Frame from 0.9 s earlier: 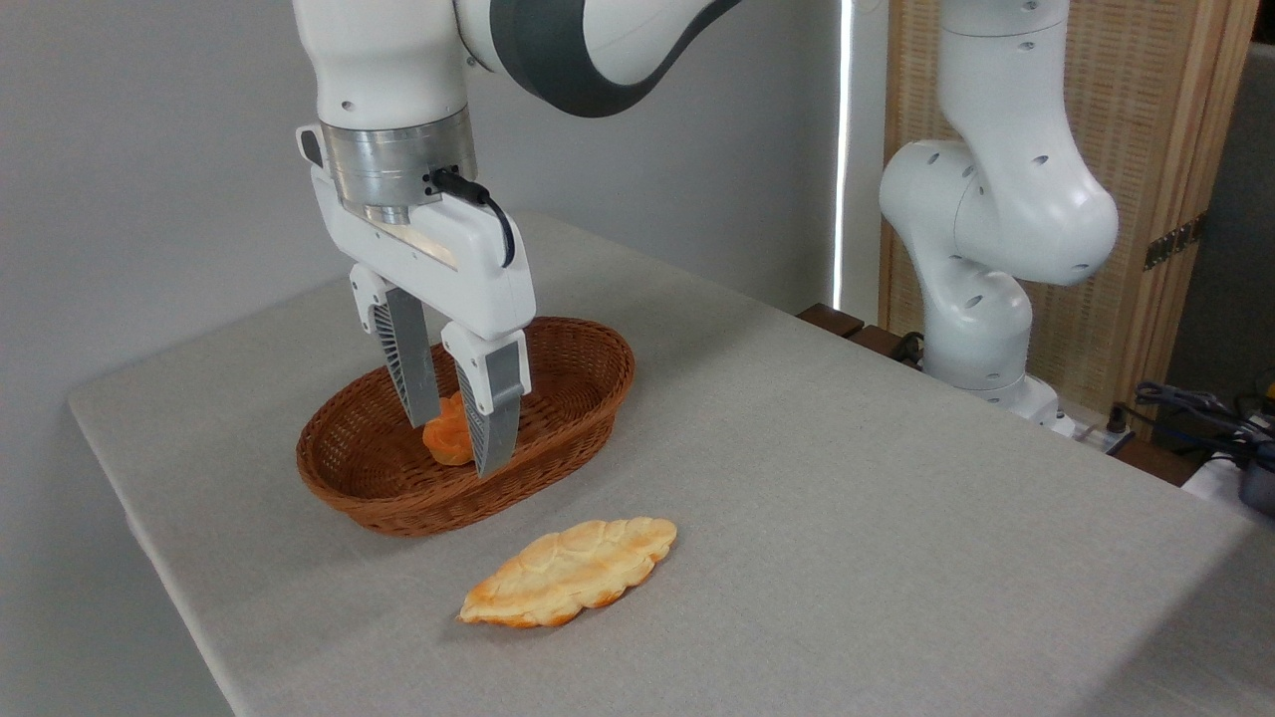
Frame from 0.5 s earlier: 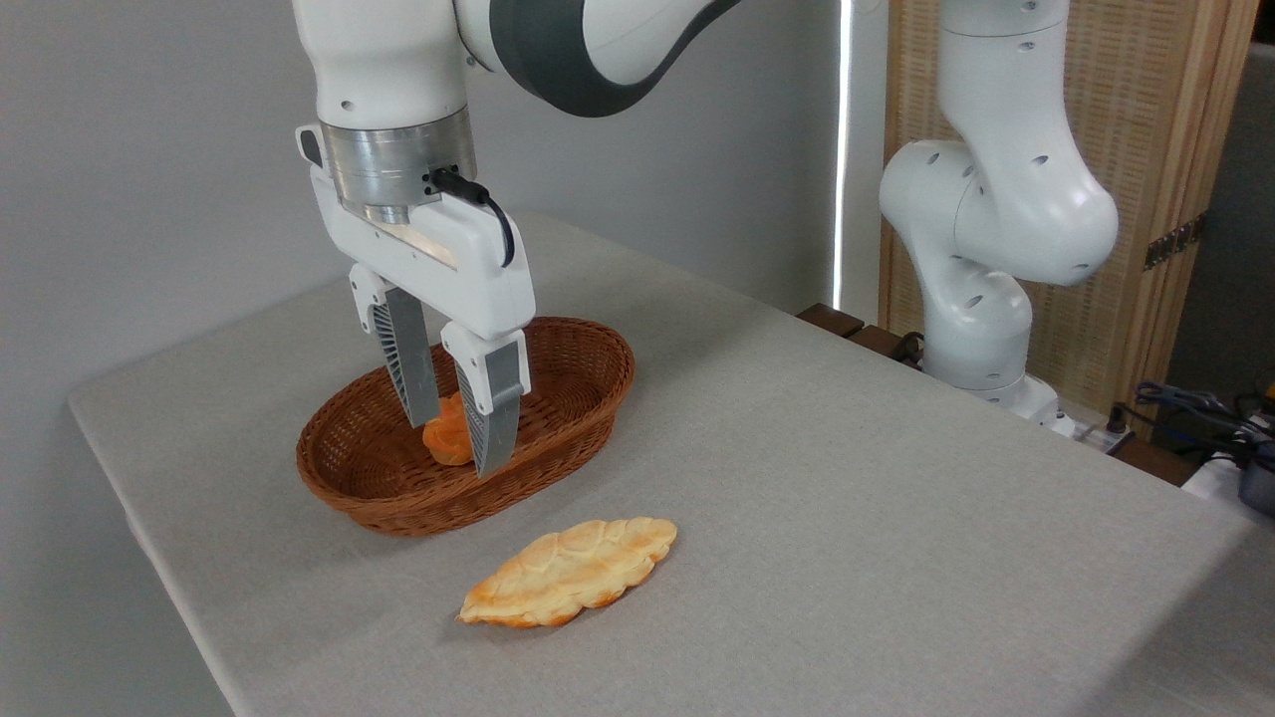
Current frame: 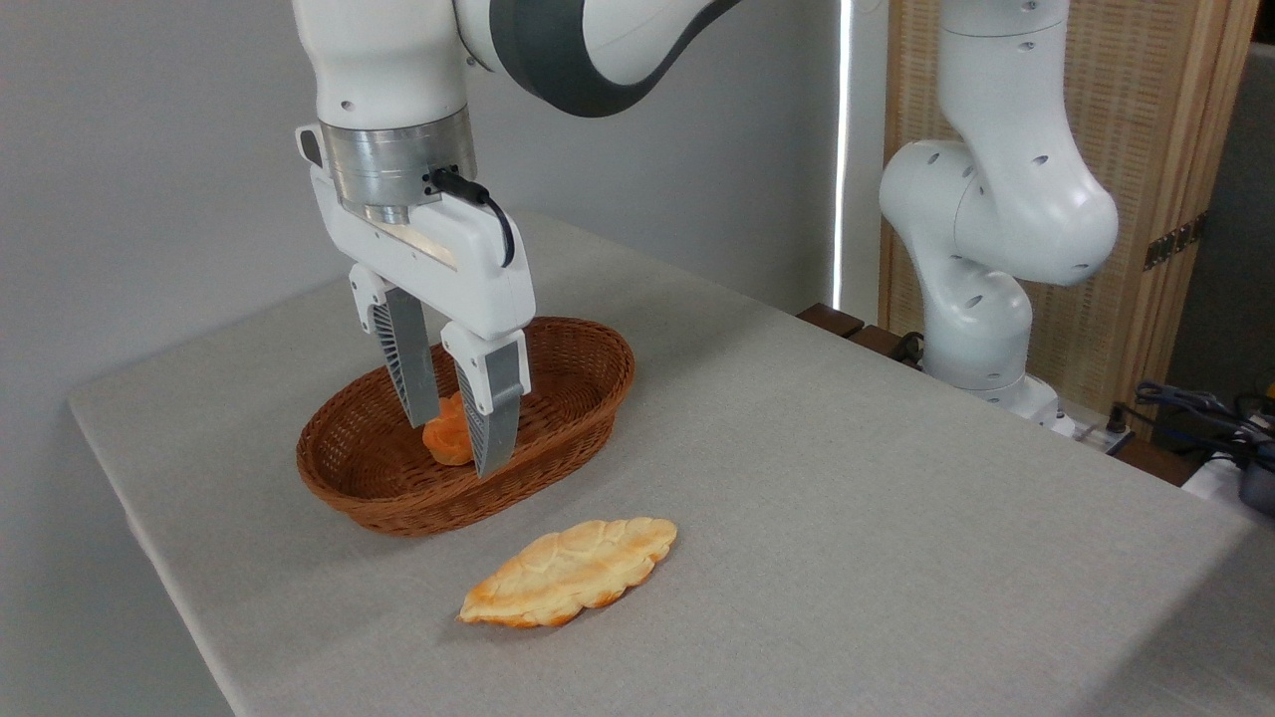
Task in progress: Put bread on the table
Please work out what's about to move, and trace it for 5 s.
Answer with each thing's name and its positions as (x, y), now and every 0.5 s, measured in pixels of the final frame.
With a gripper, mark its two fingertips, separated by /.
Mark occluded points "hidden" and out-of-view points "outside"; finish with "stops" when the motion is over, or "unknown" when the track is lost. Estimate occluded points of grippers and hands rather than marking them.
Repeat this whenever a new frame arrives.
small round orange bread roll: (464, 430) (464, 430) (464, 430) (464, 430) (464, 430) (464, 430) (464, 430) (464, 429) (464, 428) (454, 396) (518, 392)
robot gripper: (420, 424)/(486, 476) (420, 424)/(486, 476) (420, 424)/(486, 476) (420, 419)/(483, 470) (421, 398)/(477, 447) (428, 387)/(475, 433) (437, 404)/(479, 447) (443, 413)/(478, 446) (449, 421)/(475, 444) (440, 386)/(465, 408) (500, 380)/(530, 402)

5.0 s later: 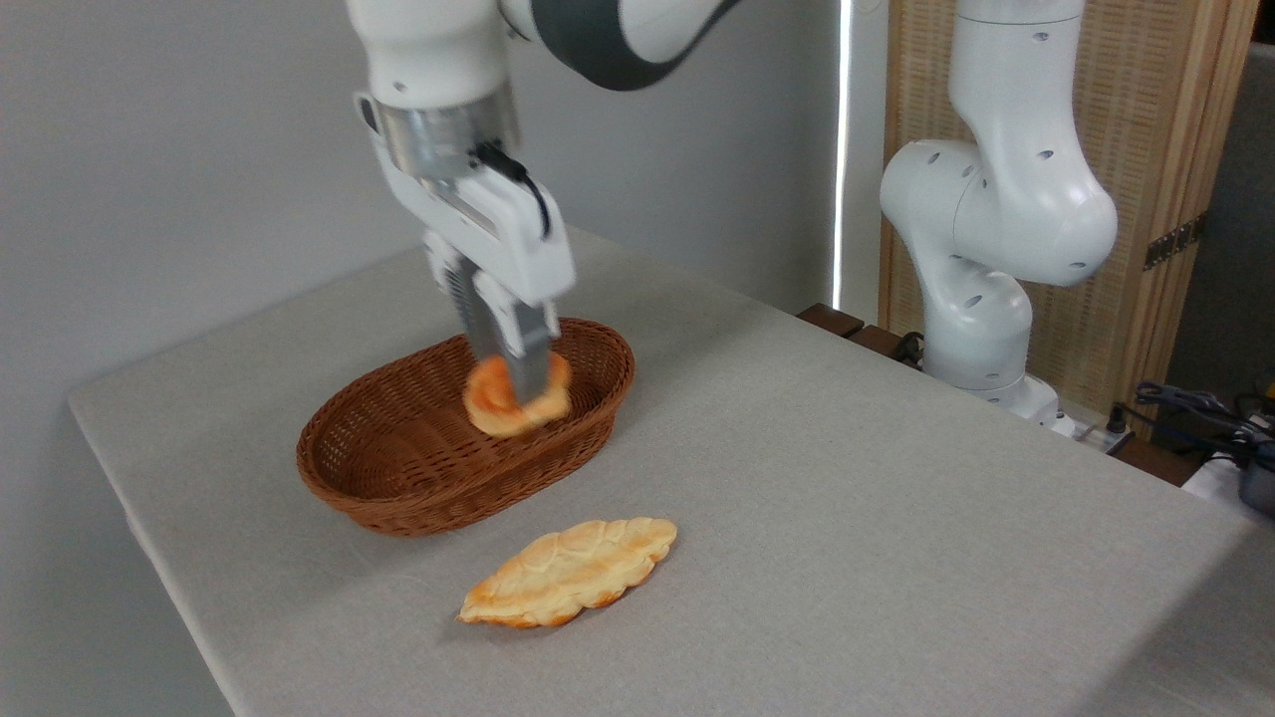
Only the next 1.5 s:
small round orange bread roll: (518, 392) (640, 468) (665, 486) (667, 486)
robot gripper: (500, 380)/(530, 402) (620, 458)/(647, 482) (643, 474)/(677, 504) (557, 406)/(601, 459)

